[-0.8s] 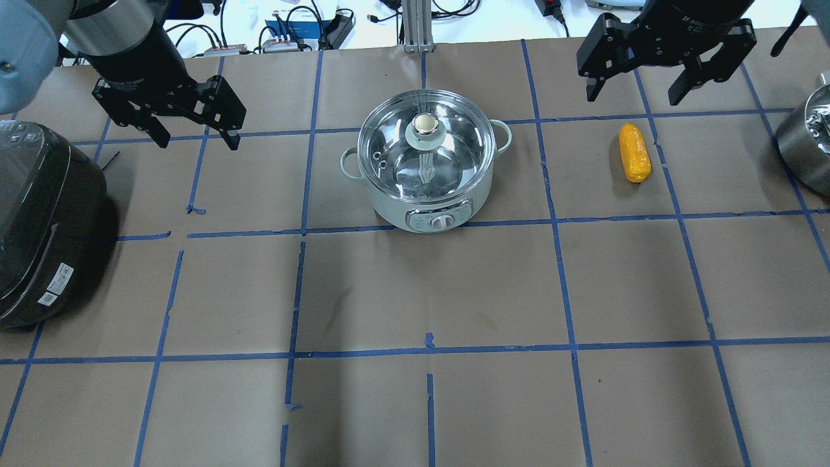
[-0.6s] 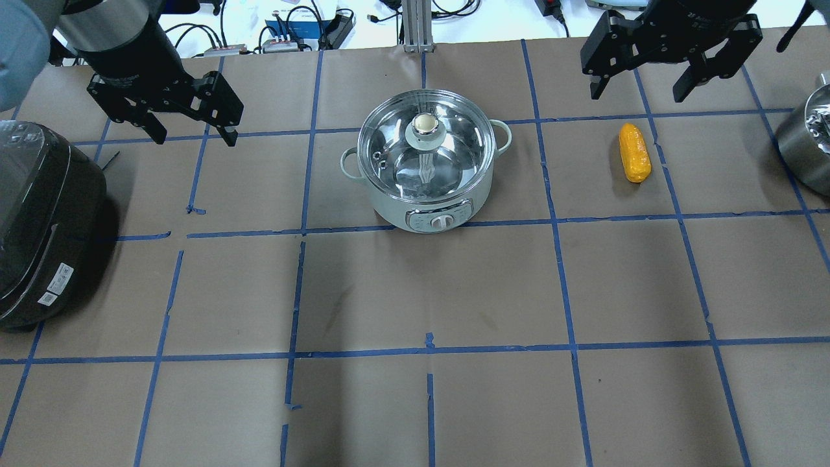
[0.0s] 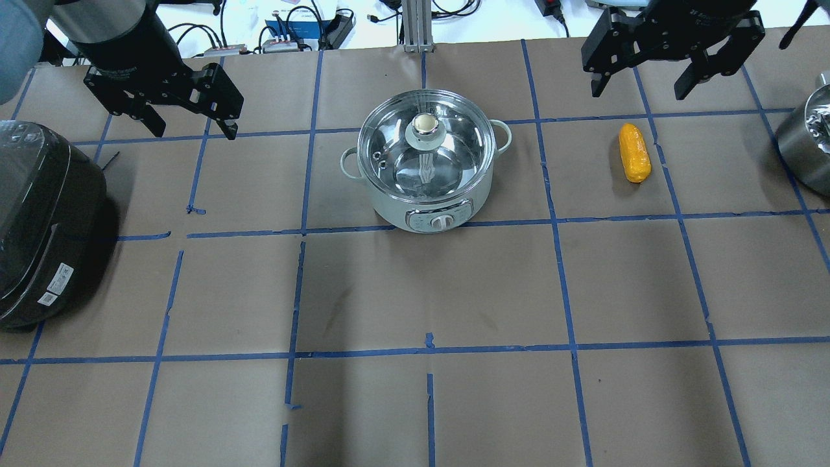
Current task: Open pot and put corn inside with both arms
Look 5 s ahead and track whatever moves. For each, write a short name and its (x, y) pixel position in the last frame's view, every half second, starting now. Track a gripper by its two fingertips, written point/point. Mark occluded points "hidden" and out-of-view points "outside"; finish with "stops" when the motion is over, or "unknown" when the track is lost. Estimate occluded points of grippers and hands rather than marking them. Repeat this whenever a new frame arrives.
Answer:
glass pot lid: (427, 143) (427, 143) (427, 143) (427, 143) (427, 143) (427, 143) (424, 129) (340, 99) (231, 96) (236, 131) (247, 160)
robot's left gripper: (167, 132)/(233, 134) (242, 105)/(304, 103) (348, 96)/(405, 91) (388, 113)/(441, 106) (399, 128)/(450, 122) (404, 128)/(446, 124) (409, 117)/(437, 113) (328, 77)/(358, 76) (206, 73)/(233, 74) (211, 111)/(234, 113) (228, 144)/(252, 146)
robot's right gripper: (597, 91)/(674, 93) (594, 96)/(670, 99) (594, 94)/(670, 97) (593, 101)/(668, 105) (593, 129)/(669, 132) (597, 122)/(673, 126) (595, 105)/(665, 109) (598, 99)/(653, 98) (613, 125)/(660, 122) (618, 151)/(659, 148) (626, 155)/(645, 153)

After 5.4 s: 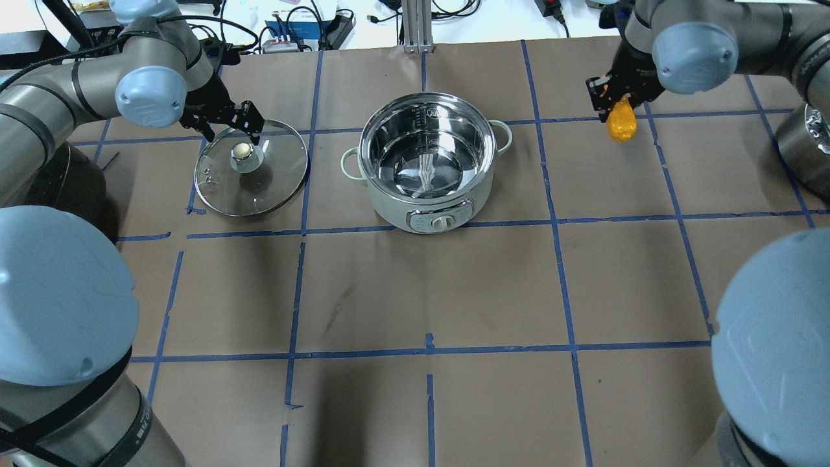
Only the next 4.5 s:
yellow corn cob: (620, 112) (521, 134) (427, 155) (427, 163) stops
robot's left gripper: (214, 138)/(254, 140) (155, 122)/(210, 125) (168, 109)/(231, 119) (190, 98)/(253, 108) (184, 96)/(248, 106) (179, 101)/(244, 111) (176, 101)/(241, 111) (176, 100)/(241, 110) (168, 112)/(233, 118) (169, 117)/(234, 116)
robot's right gripper: (602, 116)/(622, 113) (465, 127)/(486, 124) (419, 156)/(438, 154) (418, 169)/(438, 166) (409, 149)/(453, 145) (460, 121)/(517, 120) (538, 144)/(602, 146) (551, 155)/(622, 151) stops

